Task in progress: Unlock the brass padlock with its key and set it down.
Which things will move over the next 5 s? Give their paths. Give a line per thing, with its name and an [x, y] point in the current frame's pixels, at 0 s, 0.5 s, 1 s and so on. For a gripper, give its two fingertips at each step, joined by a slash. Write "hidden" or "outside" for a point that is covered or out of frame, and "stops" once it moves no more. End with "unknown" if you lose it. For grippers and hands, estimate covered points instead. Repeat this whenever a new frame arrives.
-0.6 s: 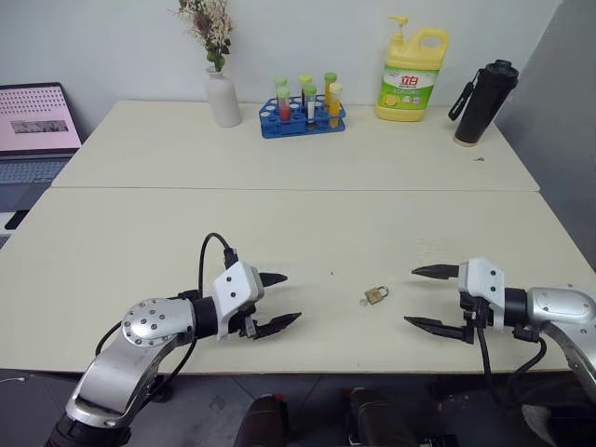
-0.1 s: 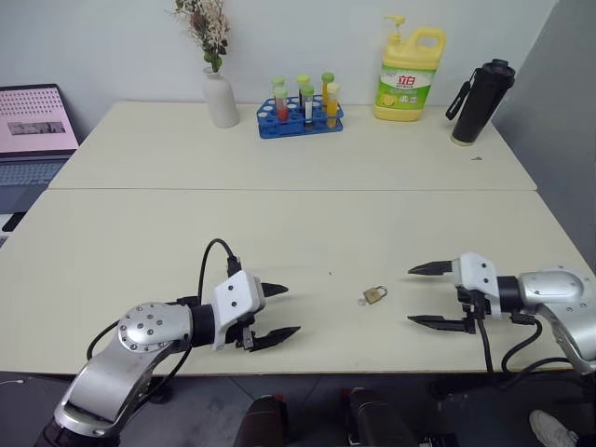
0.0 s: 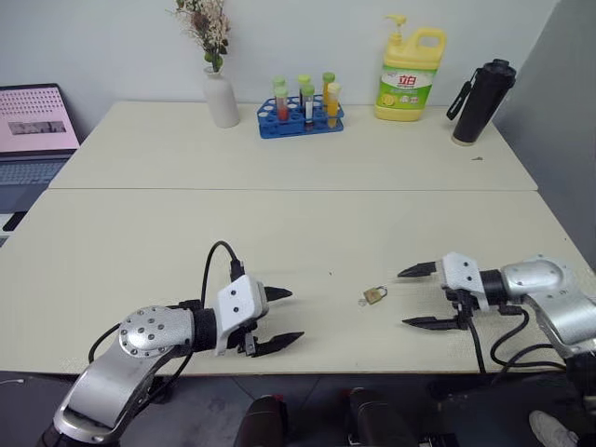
brass padlock: [375, 294] [375, 295] [375, 296] [385, 281] [393, 234] [387, 224] [383, 223] [383, 223] stops
small silver key: [364, 302] [364, 302] [364, 302] [371, 282] [379, 232] [373, 222] [369, 221] [369, 221] [368, 222] stops
left gripper: [292, 293]/[304, 332] [291, 298]/[303, 337] [289, 302]/[301, 342] [295, 278]/[309, 313] [328, 228]/[346, 256] [350, 213]/[367, 239] [361, 214]/[372, 234] [366, 217]/[371, 228] [372, 221]/[371, 223] [367, 218]/[373, 231] [363, 217]/[376, 238]
right gripper: [397, 276]/[401, 321] [381, 283]/[387, 317] [365, 291]/[372, 313] [374, 273]/[376, 288] [387, 226]/[385, 239] [381, 215]/[378, 227] [377, 213]/[374, 226] [376, 214]/[373, 227] [375, 214]/[372, 227] stops

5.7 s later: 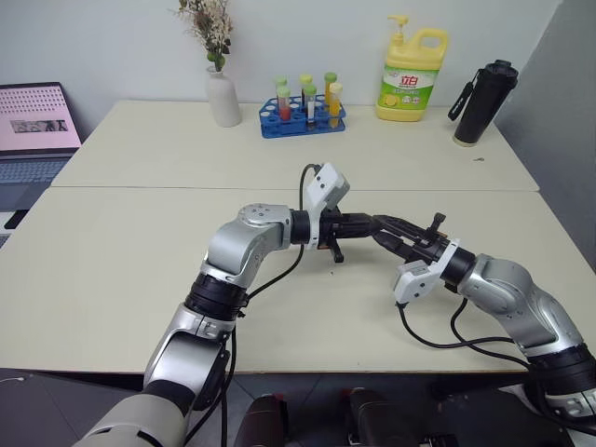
brass padlock: [378, 224] [373, 225] [370, 232] [368, 247] [369, 254] [368, 260] [367, 265] [364, 266] [357, 271] [350, 277] [347, 279]
left gripper: [374, 220]/[377, 227] [368, 221]/[372, 228] [365, 228]/[369, 235] [362, 241]/[368, 251] [362, 247]/[367, 259] [362, 253]/[368, 264] [361, 257]/[368, 267] [357, 259]/[365, 268] [351, 257]/[362, 270] [343, 254]/[360, 271] [307, 254]/[323, 283]
right gripper: [372, 217]/[372, 235] [387, 228]/[377, 255] [391, 238]/[380, 261] [378, 239]/[376, 243] [378, 242]/[376, 246] [377, 252]/[375, 256] [378, 266]/[377, 271] [394, 281]/[392, 292] [396, 281]/[389, 304] [394, 276]/[381, 314] [399, 271]/[386, 313]

